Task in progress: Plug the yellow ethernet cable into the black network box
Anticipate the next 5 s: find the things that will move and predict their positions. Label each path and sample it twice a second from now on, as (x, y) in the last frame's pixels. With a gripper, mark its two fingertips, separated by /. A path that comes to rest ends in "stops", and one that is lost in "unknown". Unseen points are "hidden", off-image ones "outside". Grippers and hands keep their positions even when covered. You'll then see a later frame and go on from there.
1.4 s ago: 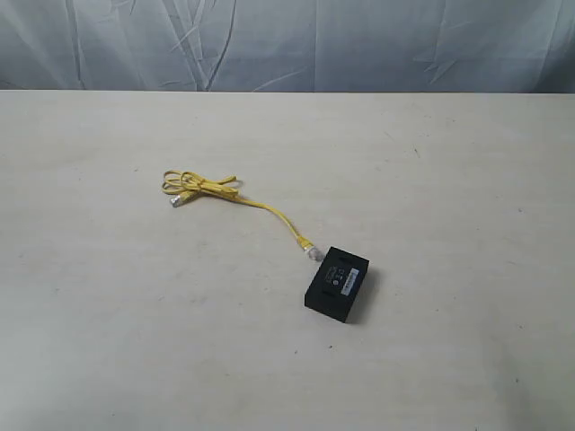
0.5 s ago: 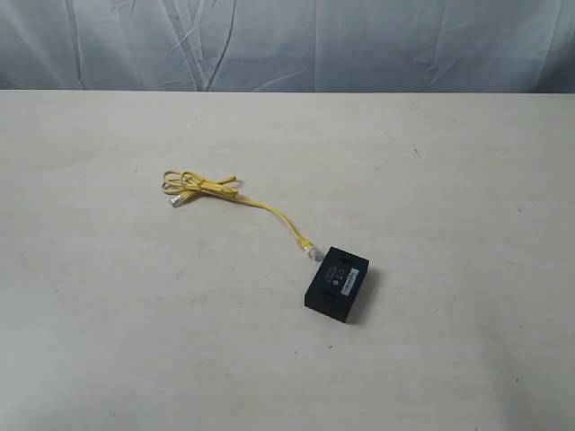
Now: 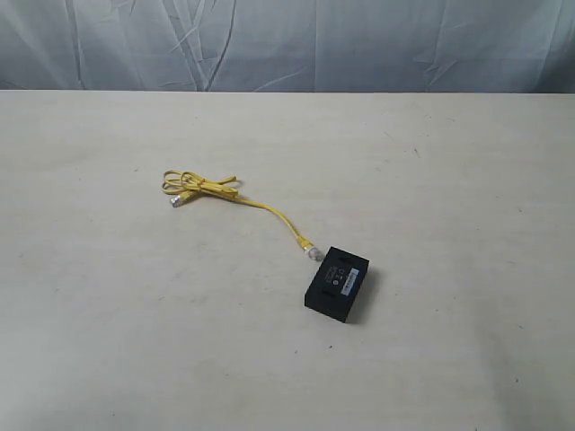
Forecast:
black network box: (337, 284) (337, 284) (337, 284) (337, 280) (339, 271) (341, 261) (342, 254) stops
robot's right gripper: outside outside outside (528, 209)/(528, 209) (347, 286)/(347, 286) (329, 328)/(329, 328) (375, 261)/(375, 261) (358, 270)/(358, 270) (303, 261)/(303, 261) (301, 239)/(301, 239) (315, 225)/(315, 225)

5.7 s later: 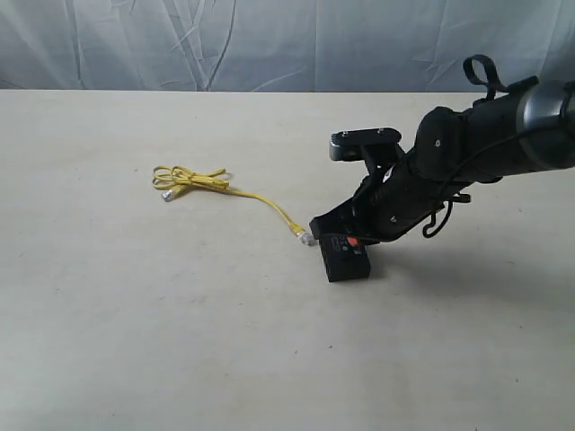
yellow ethernet cable: (221, 191) (221, 191) (221, 191) (221, 191) (221, 191) (221, 191) (221, 191) (221, 191) (219, 192) (205, 204) (167, 238)
robot's left gripper: outside outside outside outside (12, 154)/(13, 154) (220, 133)/(221, 133) (271, 204)/(270, 204) (281, 210)/(276, 217) (287, 202)/(275, 220) (273, 220)/(271, 222) (250, 223)/(248, 225)
robot's right gripper: (348, 241)/(348, 241) (395, 202)/(395, 202) (412, 227)/(412, 227) (412, 222)/(412, 222) (413, 212)/(413, 212) (412, 226)/(412, 226) (414, 225)/(414, 225) (414, 225)/(414, 225) (414, 231)/(414, 231) (413, 234)/(413, 234) (407, 247)/(407, 247)

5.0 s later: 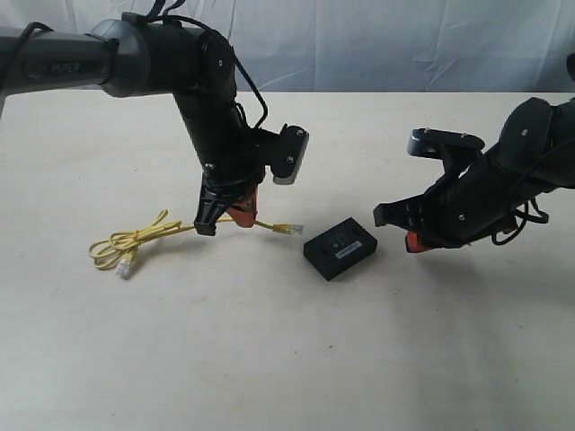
yellow ethernet cable: (167, 238) (165, 235) (149, 239) (128, 248) (117, 257) (123, 278) (160, 293) (174, 295) (179, 295) (184, 294) (185, 291)
robot's left gripper: (250, 223)/(248, 225) (247, 217)/(246, 219) (240, 217)/(239, 220) (193, 215)/(192, 217) (202, 216)/(202, 218) (216, 239)/(216, 241) (246, 272)/(246, 275) (262, 267)/(262, 270) (266, 266)/(266, 269) (265, 259)/(265, 261) (264, 258)/(264, 261)
robot's right gripper: (407, 247)/(407, 247) (377, 252)/(377, 252) (374, 233)/(374, 233) (382, 232)/(382, 232) (357, 234)/(357, 234) (377, 235)/(377, 235) (374, 235)/(374, 235) (367, 236)/(367, 236) (361, 236)/(361, 236) stops

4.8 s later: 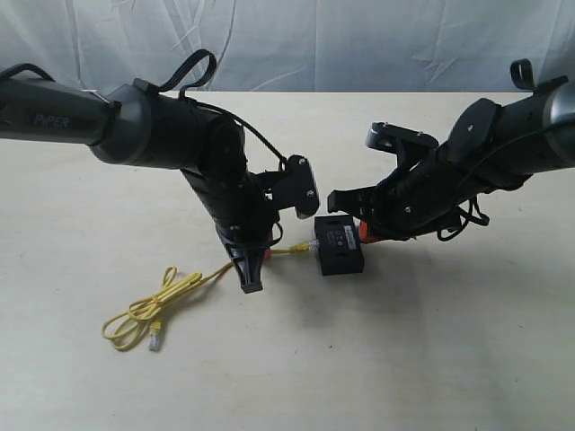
yellow ethernet cable: (185, 294) (186, 286) (186, 284) (181, 286) (183, 285) (183, 282) (182, 280) (182, 279) (182, 279) (182, 278) (182, 274)
robot's left gripper: (265, 258)/(265, 260) (269, 255)/(269, 257) (268, 250)/(268, 253) (260, 249)/(260, 252) (268, 255)/(267, 258) (264, 254)/(264, 257) (265, 250)/(265, 253) (265, 251)/(264, 254) (265, 251)/(265, 253) (263, 247)/(262, 249) (262, 242)/(262, 244)

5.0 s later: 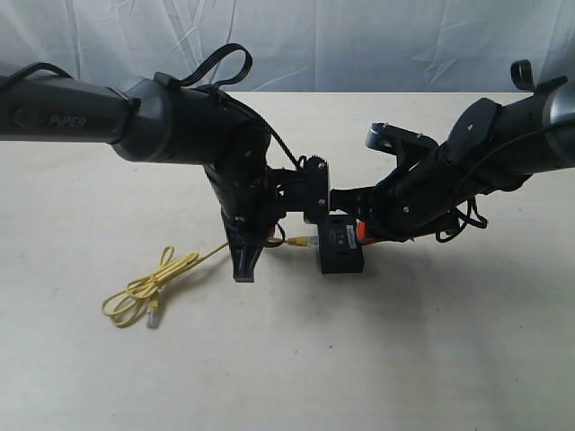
yellow ethernet cable: (182, 274) (184, 273) (182, 273) (182, 275) (184, 272) (182, 273) (183, 274) (188, 268) (190, 268) (193, 264) (196, 259)
robot's left gripper: (262, 242)/(262, 244) (264, 240)/(263, 243) (261, 242)/(261, 244) (263, 247)/(263, 249) (265, 241)/(264, 244) (264, 243)/(264, 246) (264, 246)/(264, 248) (269, 240)/(268, 242) (274, 244)/(274, 247) (276, 240)/(275, 242) (281, 235)/(280, 237)

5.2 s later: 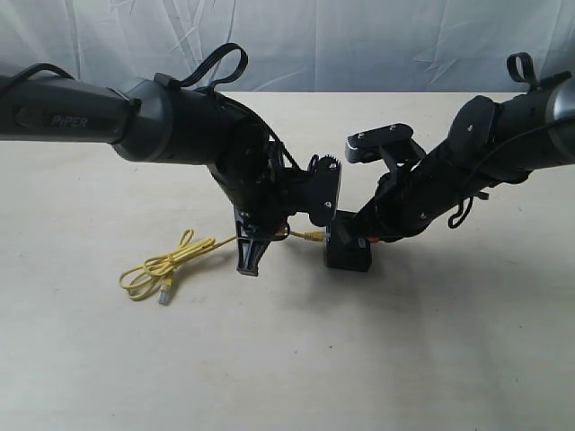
robot's left gripper: (281, 235)/(281, 237) (280, 236)/(279, 239) (278, 238)/(278, 240) (278, 238)/(278, 240) (275, 239)/(275, 242) (277, 239)/(277, 241) (278, 239)/(277, 241) (280, 227)/(274, 254) (229, 199)/(229, 216) (133, 133)/(134, 134) (3, 57)/(4, 57)
robot's right gripper: (366, 240)/(366, 240) (356, 237)/(356, 237) (354, 229)/(354, 229) (378, 236)/(378, 236) (361, 251)/(361, 251) (381, 235)/(381, 235) (389, 221)/(389, 221) (389, 221)/(389, 221) (388, 213)/(388, 213) (442, 163)/(442, 163) (534, 109)/(534, 109)

